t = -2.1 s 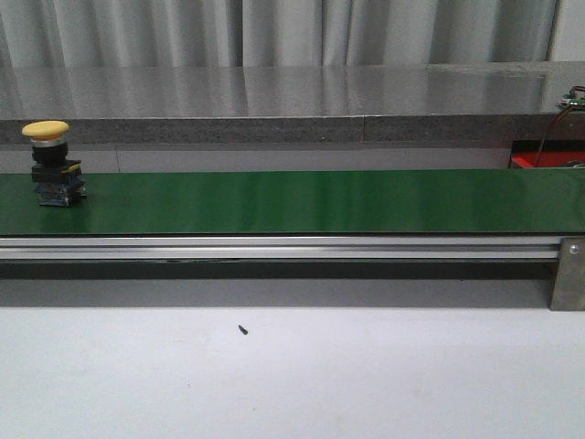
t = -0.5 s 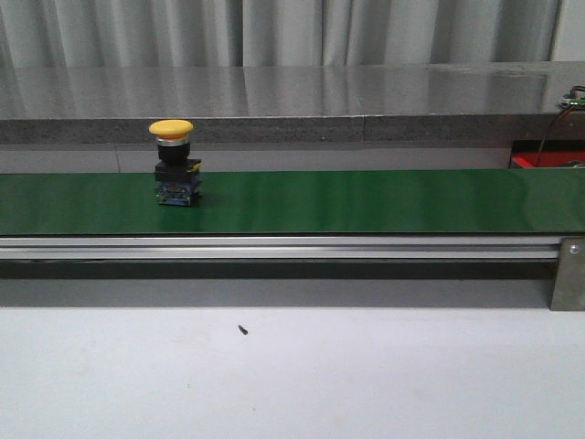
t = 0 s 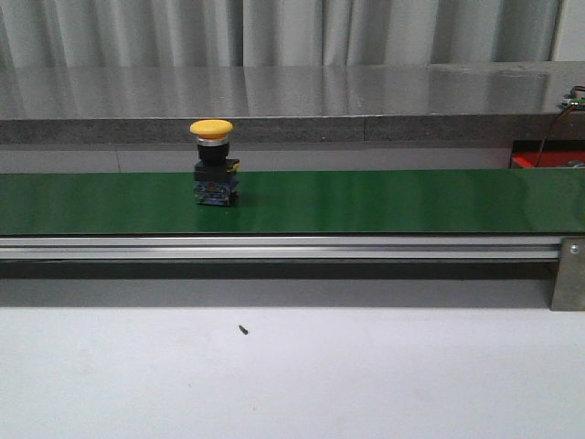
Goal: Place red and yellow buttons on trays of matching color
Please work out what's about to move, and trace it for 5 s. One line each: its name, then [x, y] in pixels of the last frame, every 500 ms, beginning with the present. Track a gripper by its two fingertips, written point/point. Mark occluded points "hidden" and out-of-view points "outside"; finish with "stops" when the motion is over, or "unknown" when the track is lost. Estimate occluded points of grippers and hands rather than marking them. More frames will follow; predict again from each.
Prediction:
yellow push button: [215, 163] [254, 163] [289, 163] [329, 162] [369, 162] [408, 162] [447, 161] [487, 161] [530, 160] [556, 160] hidden
yellow push button: hidden hidden hidden hidden hidden [11, 170] [44, 169] [83, 169] [123, 168] [162, 168] [200, 168]
robot's right gripper: outside outside outside outside outside outside outside outside [531, 119]/outside [525, 162]/[554, 163] [583, 144]/outside

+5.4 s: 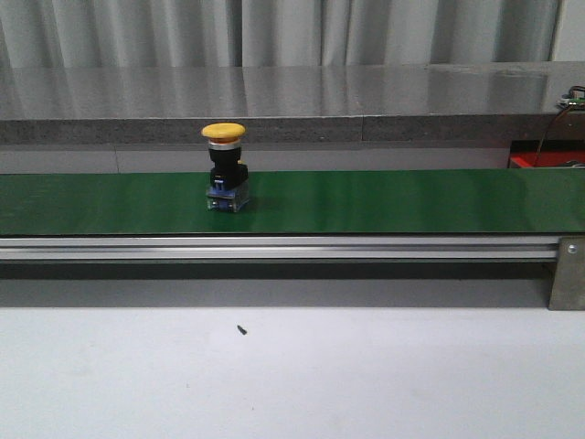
yellow push button: [227, 167] [267, 167] [306, 167] [341, 166] [376, 166] [413, 166] [453, 165] [494, 164] [527, 163] hidden hidden
robot's right gripper: outside outside outside outside outside outside [556, 69]/outside [500, 114]/[542, 114] [507, 160]/[534, 157] outside outside

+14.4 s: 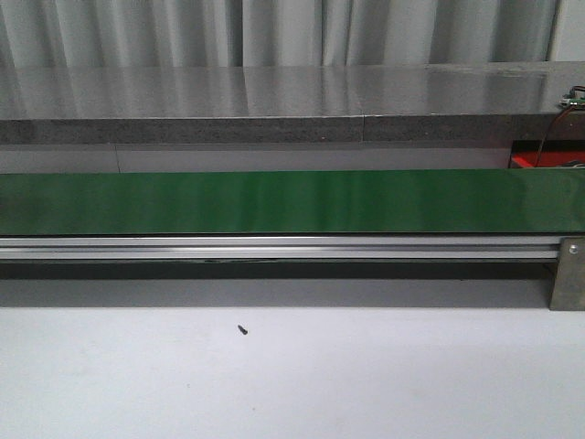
red push button: hidden [0, 172] [22, 167] [59, 167] [96, 167] [134, 166] [171, 166] [208, 166] [245, 166] [283, 166] [320, 165]

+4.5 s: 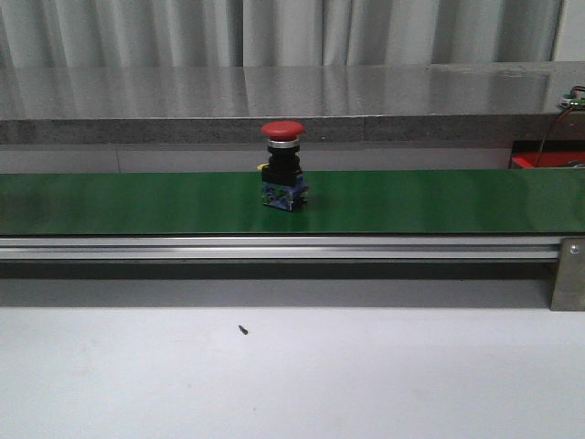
red push button: [283, 166] [320, 165] [357, 165] [394, 165] [435, 164] [476, 164] [519, 163] [558, 162] hidden hidden hidden
red push button: hidden hidden hidden [48, 164] [84, 163] [122, 163] [161, 163] [197, 162] [232, 162] [270, 162] [303, 161]
robot's right gripper: outside outside outside outside outside outside [576, 117]/outside [539, 136]/outside [549, 153]/[578, 157] outside outside

